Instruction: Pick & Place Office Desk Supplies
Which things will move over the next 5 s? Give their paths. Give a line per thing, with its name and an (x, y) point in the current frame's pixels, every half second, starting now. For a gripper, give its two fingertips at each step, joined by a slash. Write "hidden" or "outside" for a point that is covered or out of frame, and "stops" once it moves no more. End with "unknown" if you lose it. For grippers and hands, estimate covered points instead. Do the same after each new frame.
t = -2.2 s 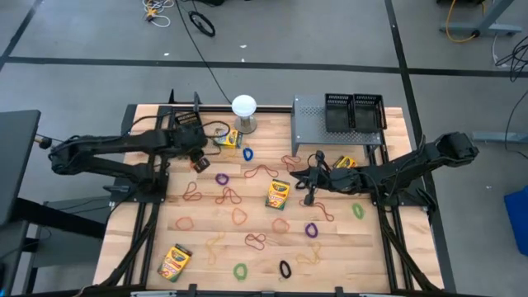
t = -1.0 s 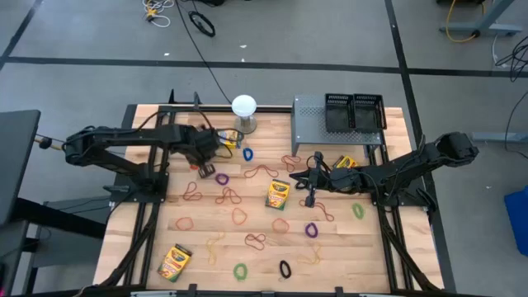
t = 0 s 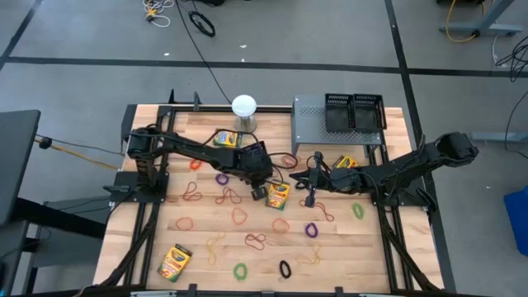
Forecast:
black plastic basket: (257, 161) (258, 162) (259, 163) (259, 163) (259, 163) (259, 163) (259, 162) (262, 157) (276, 143) (295, 125) (308, 114)
robot's left gripper: (265, 179)/(265, 182) (260, 173)/(261, 181) (248, 178)/(248, 179) (239, 176)/(239, 176) (232, 167)/(232, 168) stops
robot's right gripper: (289, 176)/(289, 175) (289, 177)/(289, 177) (289, 177)/(289, 177) (287, 174)/(287, 174) (275, 170)/(275, 170) (261, 181)/(263, 175) (261, 184)/(261, 178) (262, 178)/(262, 177) (288, 144)/(288, 144) (302, 129)/(302, 128) (308, 130)/(308, 129)

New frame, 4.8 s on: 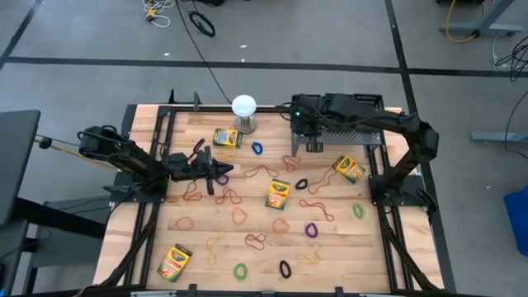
robot's left gripper: (234, 167)/(234, 167) (234, 167)/(234, 167) (234, 167)/(234, 167) (236, 166)/(236, 167) (237, 171)/(237, 172) (237, 172)/(237, 173) (243, 174)/(242, 175) (240, 199)/(240, 200) (235, 206)/(235, 206) (231, 207)/(230, 209) (227, 195)/(228, 201)
robot's right gripper: (307, 129)/(307, 128) (309, 129)/(309, 126) (313, 129)/(313, 123) (312, 134)/(313, 130) (294, 166)/(294, 165) (297, 194)/(297, 193) (293, 204)/(294, 204) (288, 194)/(288, 194) (280, 193)/(280, 193) (279, 192)/(279, 192) (280, 184)/(280, 183)

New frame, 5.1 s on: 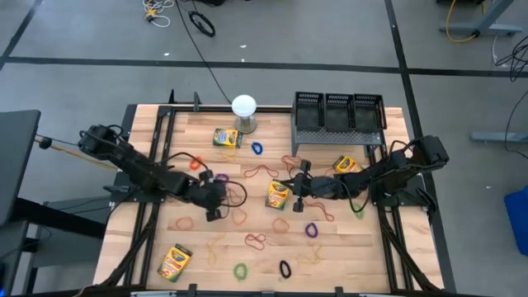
red rubber band: (229, 196) (229, 196) (229, 196) (231, 195) (241, 187) (251, 181) (259, 179) (264, 179) (268, 179) (272, 177) (278, 176)
robot's left gripper: (224, 193)/(225, 200) (222, 190)/(225, 200) (223, 194)/(225, 202) (217, 199)/(217, 199) (233, 190)/(233, 190) (253, 179)/(253, 179) (258, 172)/(258, 172) (262, 175)/(262, 176) (264, 174)/(264, 174) (265, 171)/(265, 173) (261, 166)/(264, 176)
robot's right gripper: (280, 182)/(280, 182) (279, 172)/(279, 172) (279, 172)/(279, 172) (279, 176)/(279, 176) (280, 185)/(280, 184) (281, 183)/(283, 177) (273, 187)/(275, 178) (270, 186)/(273, 174) (268, 180)/(271, 170) (270, 179)/(271, 178) (281, 171)/(281, 171)

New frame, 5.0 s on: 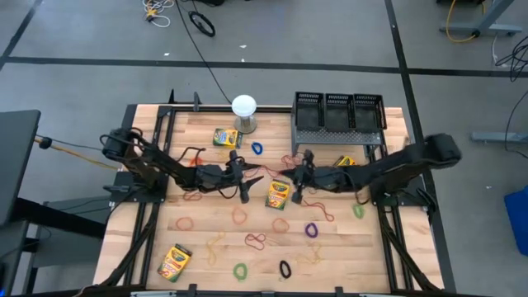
red rubber band: (278, 176) (333, 130) (356, 121) (361, 120) (364, 118) hidden (365, 116) stops
robot's left gripper: (261, 166)/(264, 176) (261, 167)/(264, 177) (261, 167)/(264, 177) (261, 167)/(264, 177) (261, 167)/(264, 177) (261, 167)/(264, 177) (260, 179)/(262, 187) (255, 204)/(255, 205) (252, 210)/(252, 212) (251, 209)/(251, 212) (247, 216)/(247, 219)
robot's right gripper: (281, 171)/(281, 171) (339, 122)/(339, 122) (369, 99)/(369, 99) (368, 103)/(369, 102) (368, 104)/(374, 101) (370, 107)/(379, 102) (347, 140)/(348, 139) (313, 179)/(313, 179) (312, 183)/(313, 182) stops

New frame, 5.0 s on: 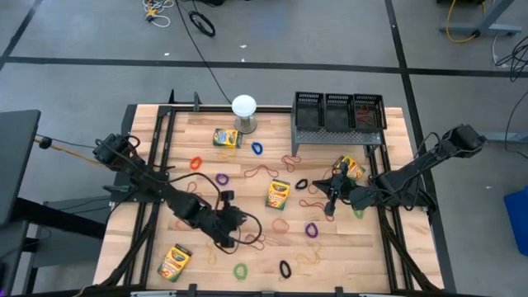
purple hair tie: (222, 179) (222, 179) (222, 179) (222, 179) hidden hidden hidden (267, 198) (276, 197) (283, 197) (283, 199)
robot's left gripper: (247, 216)/(247, 219) (241, 216)/(241, 224) (227, 197)/(229, 204) (227, 178)/(228, 187) (225, 182)/(226, 186) (227, 184)/(227, 185) (251, 201)/(251, 202) (268, 201)/(268, 201) (276, 198)/(276, 199) stops
robot's right gripper: (312, 183)/(313, 182) (312, 183)/(313, 182) (312, 183)/(313, 182) (312, 183)/(313, 182) (312, 183)/(313, 182) (312, 183)/(313, 182) (312, 183)/(313, 182) (311, 180)/(312, 179) (304, 180)/(304, 179) (291, 192)/(292, 185) (287, 205)/(286, 195)

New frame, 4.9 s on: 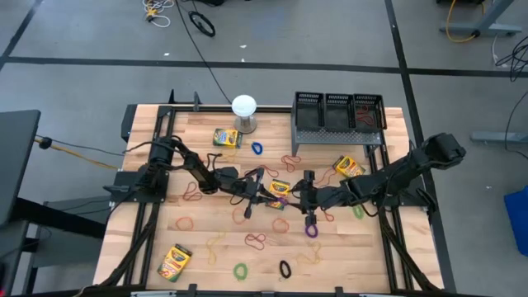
purple hair tie: (283, 200) (283, 196) (285, 192) (297, 174) (315, 148) (329, 126) (322, 124) (309, 125) (309, 117) (310, 114) (311, 111)
robot's left gripper: (278, 200)/(278, 200) (279, 197)/(278, 198) (279, 190)/(279, 195) (263, 179)/(262, 190) (257, 179)/(257, 188) stops
robot's right gripper: (287, 204)/(287, 193) (286, 201)/(286, 191) (286, 192)/(286, 191) (311, 155)/(311, 155) (337, 107)/(337, 107) (339, 106)/(340, 106) (327, 105)/(328, 104) (310, 108)/(311, 108) (310, 108)/(311, 106) (311, 106)/(318, 99) (311, 150)/(312, 150)

